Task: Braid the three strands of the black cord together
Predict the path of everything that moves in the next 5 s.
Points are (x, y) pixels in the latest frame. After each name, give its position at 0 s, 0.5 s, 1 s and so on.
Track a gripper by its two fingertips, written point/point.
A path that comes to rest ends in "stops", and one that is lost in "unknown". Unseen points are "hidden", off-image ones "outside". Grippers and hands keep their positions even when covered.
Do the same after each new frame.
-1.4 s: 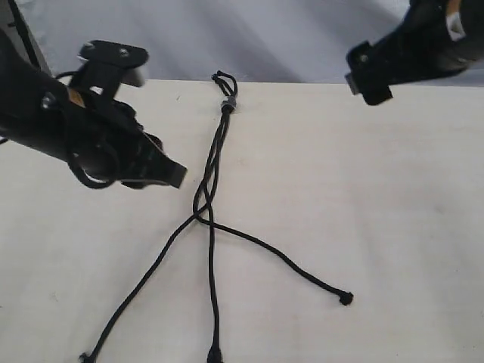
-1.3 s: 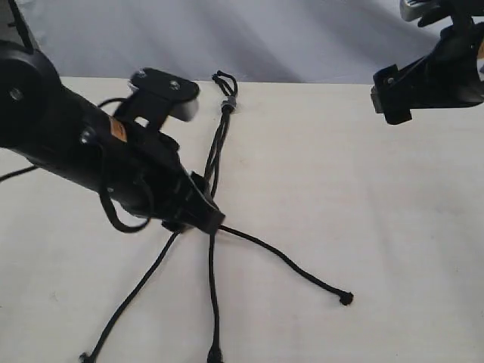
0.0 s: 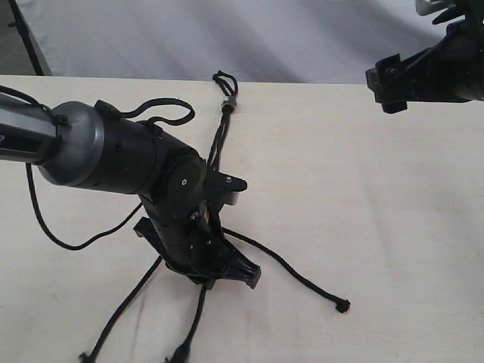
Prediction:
left gripper: (214, 281)/(198, 274) (211, 283)/(199, 277) (208, 284)/(199, 280) (206, 286)/(200, 283) (205, 289)/(198, 285) (207, 277)/(201, 274) (176, 251)/(170, 248) (214, 284)/(207, 281) (196, 264)/(182, 259) (176, 210)/(159, 203) (78, 107)/(69, 101)
right gripper: (370, 85)/(367, 73) (368, 86)/(365, 74) (366, 87)/(363, 75) (364, 88)/(361, 76) (364, 88)/(361, 76) (363, 88)/(360, 76) (363, 88)/(360, 76) (363, 88)/(360, 76) (363, 88)/(360, 76) (362, 86)/(359, 74) (254, 157)/(257, 144)

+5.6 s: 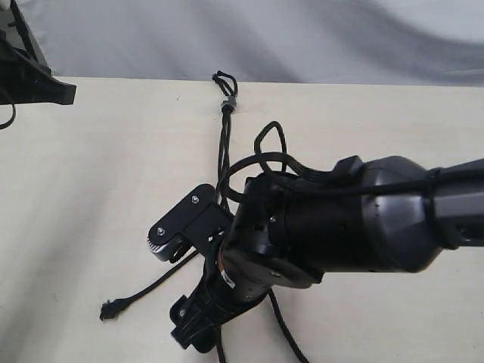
black three-strand cord: (218, 224) (214, 223) (211, 222) (206, 219) (204, 223) (201, 220) (204, 219) (205, 222) stops
left gripper: (44, 82)/(36, 76) (44, 82)/(36, 76) (44, 82)/(36, 76) (44, 82)/(36, 76) (44, 82)/(36, 76) (44, 82)/(36, 76) (44, 82)/(36, 76) (53, 88)/(45, 82) (165, 198)/(152, 188) (224, 298)/(205, 289) (230, 314)/(223, 311)
right gripper: (206, 344)/(224, 330) (212, 329)/(224, 320) (218, 315)/(225, 311) (240, 256)/(250, 251) (216, 302)/(224, 299) (212, 276)/(227, 271) (253, 257)/(268, 254) (234, 135)/(244, 122) (320, 89)/(318, 76) (340, 78)/(336, 66) (339, 76)/(335, 64)

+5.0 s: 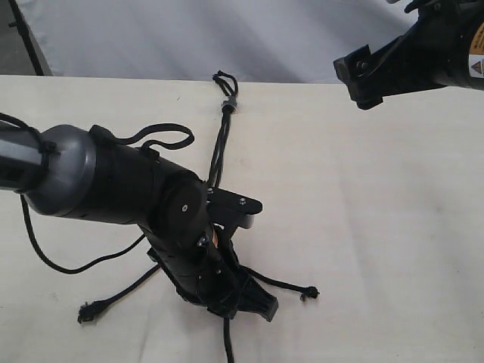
black three-strand cord: (206, 223) (205, 225) (197, 218) (194, 211) (190, 208) (200, 220) (210, 231) stops
left gripper: (230, 314)/(223, 311) (209, 313)/(202, 310) (168, 272)/(161, 269) (162, 242)/(151, 239) (145, 257)/(138, 253) (172, 274)/(163, 269) (198, 290)/(189, 286) (156, 144)/(147, 136) (44, 92)/(36, 86) stops
right gripper: (339, 76)/(335, 64) (339, 76)/(335, 64) (339, 76)/(335, 64) (339, 76)/(335, 64) (337, 75)/(334, 62) (337, 76)/(333, 63) (337, 76)/(333, 64) (333, 83)/(329, 70) (193, 238)/(207, 223) (183, 313)/(202, 302) (185, 361)/(198, 357)

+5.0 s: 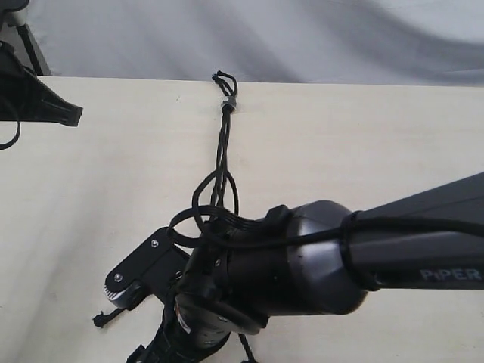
black three-strand cord: (210, 233) (206, 233) (196, 230) (199, 229) (198, 224) (197, 225) (195, 232) stops
right gripper: (185, 361)/(198, 357) (185, 361)/(192, 358) (171, 351)/(178, 348) (204, 321)/(211, 318) (230, 267)/(237, 263) (232, 283)/(240, 279) (213, 319)/(221, 316) (225, 301)/(233, 297) (225, 302)/(233, 298) (219, 318)/(235, 311) (220, 273)/(239, 268)

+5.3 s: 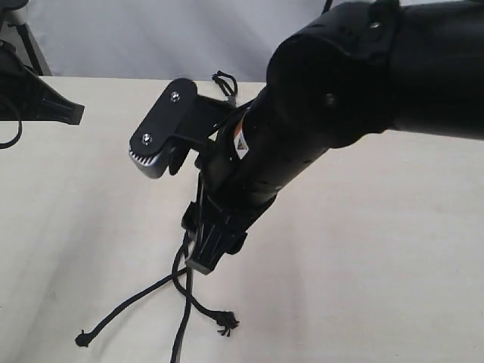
left gripper: (44, 90)/(36, 84) (31, 66)/(26, 58) (18, 41)/(15, 32) outside outside outside outside outside outside outside outside
right gripper: (221, 247)/(240, 242) (289, 190)/(300, 181) (357, 133)/(360, 119) (421, 145)/(426, 126) (448, 168)/(456, 147) stops

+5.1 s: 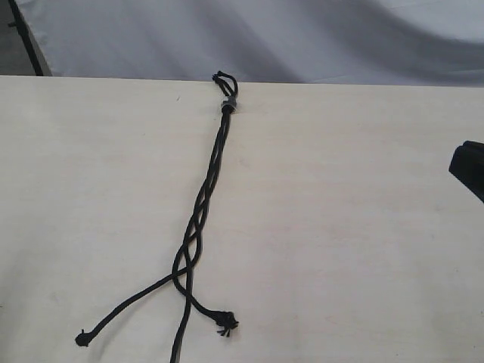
right gripper: (450, 169)/(458, 147) (438, 204)/(446, 184) (425, 239)/(433, 220) (428, 271)/(435, 255) outside outside outside outside outside outside outside

